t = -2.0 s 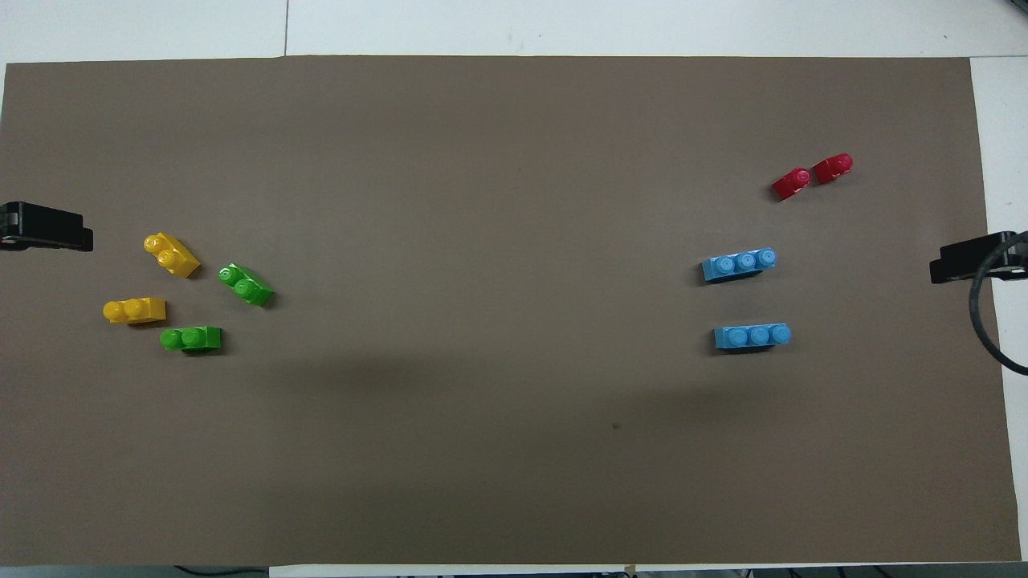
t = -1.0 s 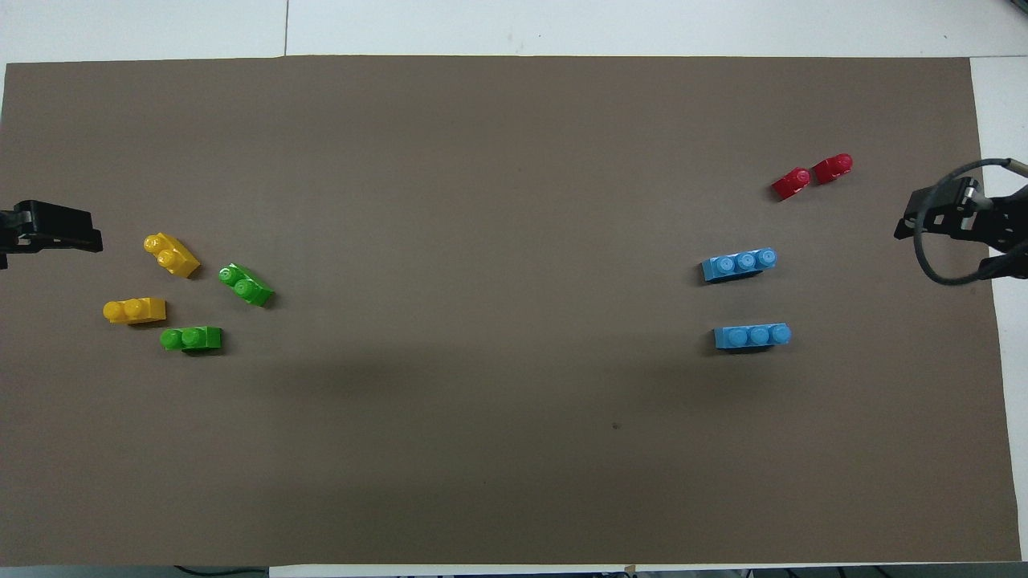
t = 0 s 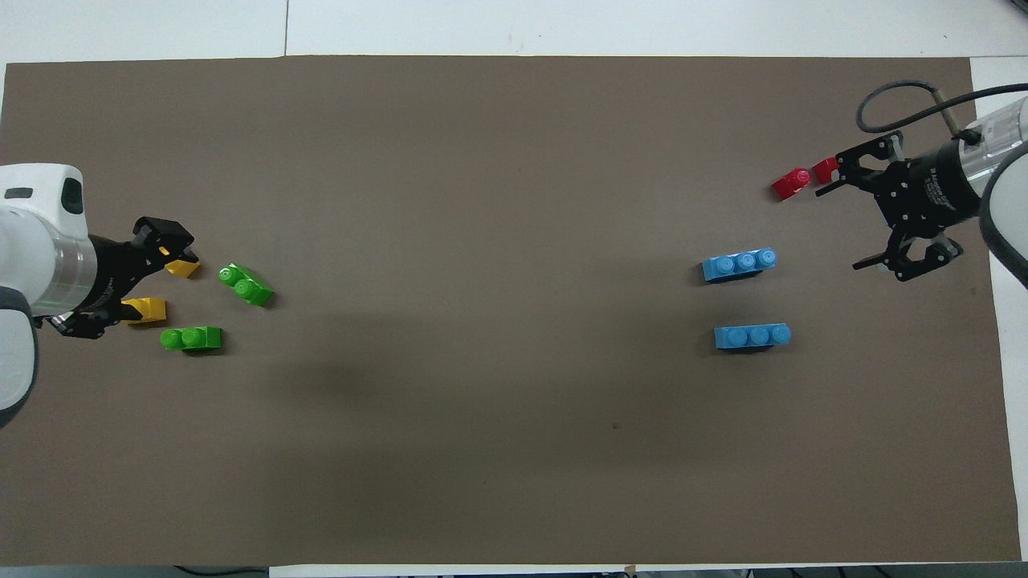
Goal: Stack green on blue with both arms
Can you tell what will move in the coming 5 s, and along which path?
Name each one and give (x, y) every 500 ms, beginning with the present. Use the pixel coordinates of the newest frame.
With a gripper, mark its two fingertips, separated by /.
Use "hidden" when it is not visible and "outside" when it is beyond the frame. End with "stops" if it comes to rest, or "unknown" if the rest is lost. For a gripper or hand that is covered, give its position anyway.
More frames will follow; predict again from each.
green brick: (246, 286) (246, 286) (246, 286) (246, 286) (243, 278) (238, 263) (233, 247) (284, 247) (349, 253) (425, 289) (459, 309)
long blue brick: (739, 265) (739, 265) (739, 265) (739, 265) (735, 265) (728, 264) (720, 263) (617, 282) (518, 314) (498, 318) (493, 322)
robot's left gripper: (209, 253)/(168, 308) (233, 245)/(200, 296) (243, 248)/(212, 297) (243, 250)/(214, 297) (243, 267)/(232, 284) (231, 254)/(220, 272) (225, 229)/(214, 251) (268, 235)/(264, 260) (338, 237)/(342, 262) (421, 282)/(424, 306) (445, 302)/(447, 325)
robot's right gripper: (830, 256)/(800, 193) (806, 252)/(785, 192) (787, 263)/(769, 206) (768, 276)/(754, 221) (763, 282)/(748, 228) (751, 277)/(741, 249) (735, 271)/(728, 251) (625, 292)/(619, 270) (525, 326)/(522, 304) (504, 331)/(503, 309) (504, 329)/(504, 308)

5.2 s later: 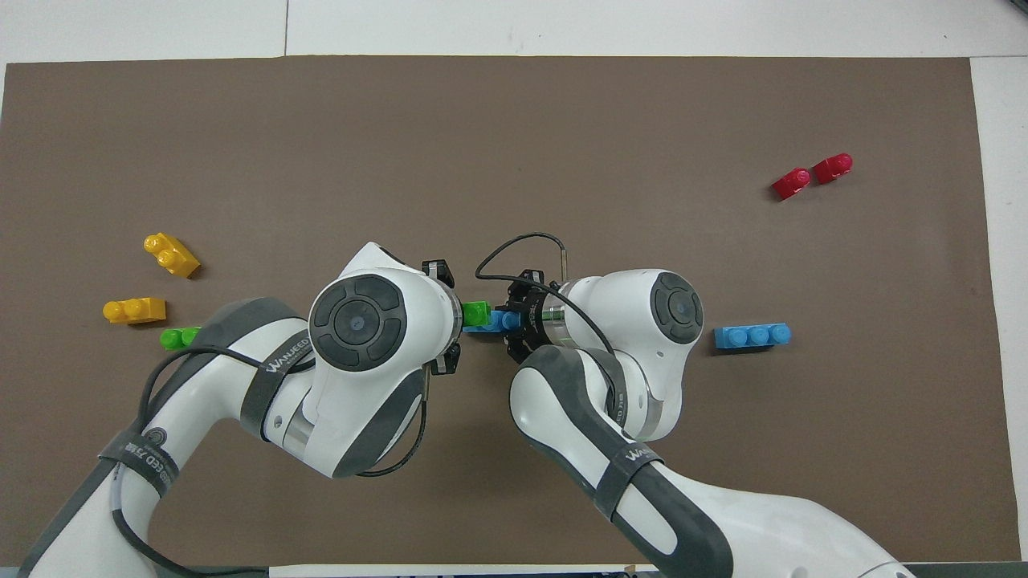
robot's left gripper: (449, 301)/(451, 324) (451, 298)/(453, 321) (450, 299)/(452, 320) (453, 298)/(454, 319) (466, 306)/(466, 328) (466, 306)/(465, 327) (458, 288)/(456, 338) (405, 254)/(394, 315) (320, 224)/(294, 284) (212, 227)/(155, 274) (152, 230)/(75, 258)
robot's right gripper: (500, 331)/(500, 310) (502, 330)/(502, 309) (502, 328)/(502, 307) (503, 329)/(503, 308) (503, 330)/(503, 309) (503, 330)/(503, 309) (503, 330)/(503, 309) (506, 341)/(506, 296) (524, 332)/(525, 274) (591, 308)/(578, 247) (670, 273)/(639, 217)

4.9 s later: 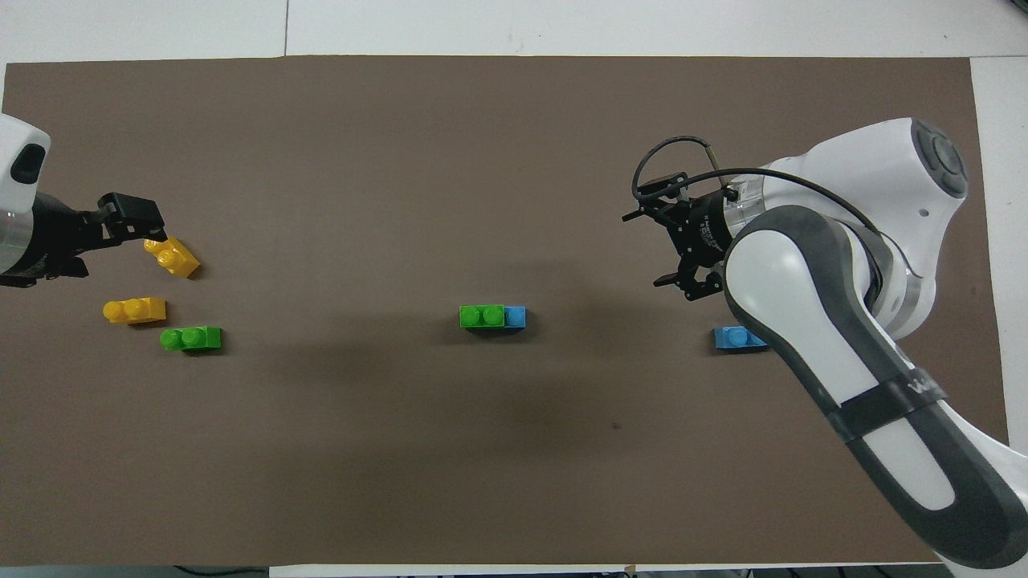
robot's left gripper: (154, 231)/(80, 264) (122, 223)/(38, 244) (124, 231)/(40, 252) (123, 243)/(37, 264) (121, 245)/(34, 260) (118, 243)/(31, 257) stops
robot's right gripper: (656, 278)/(628, 219) (737, 254)/(689, 217) (821, 235)/(755, 223) (907, 258)/(829, 257) (935, 287)/(851, 287) (958, 278)/(870, 275) (971, 272)/(882, 267) (974, 272)/(885, 267) (986, 258)/(897, 251) (979, 240)/(891, 233) (985, 237)/(895, 230)

